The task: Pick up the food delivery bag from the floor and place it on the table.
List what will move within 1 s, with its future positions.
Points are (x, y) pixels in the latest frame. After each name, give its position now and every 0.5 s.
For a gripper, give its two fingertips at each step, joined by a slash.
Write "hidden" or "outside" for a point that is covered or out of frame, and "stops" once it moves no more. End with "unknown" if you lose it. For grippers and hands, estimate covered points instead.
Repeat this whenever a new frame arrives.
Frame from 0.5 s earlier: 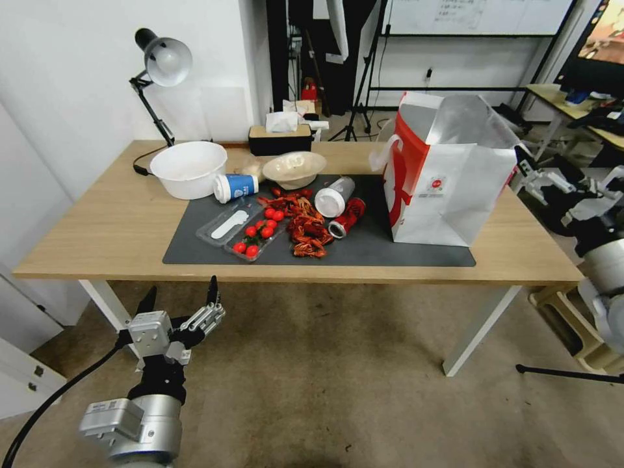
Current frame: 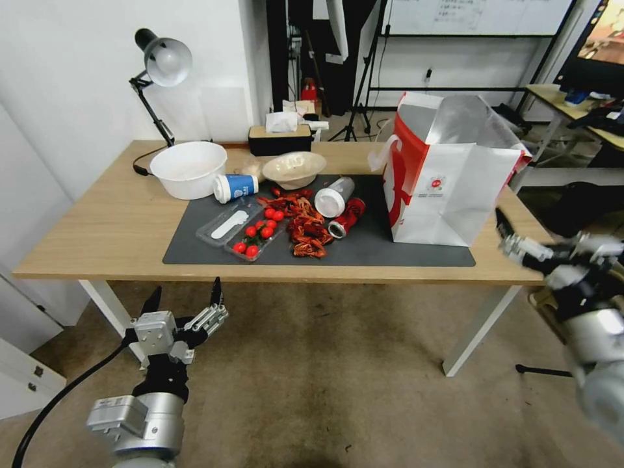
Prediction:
robot's left gripper: (164, 287)/(220, 278) (170, 291)/(224, 283) (172, 297)/(224, 290)
robot's right gripper: (547, 218)/(495, 219) (504, 275)/(455, 276) (499, 287)/(450, 287)

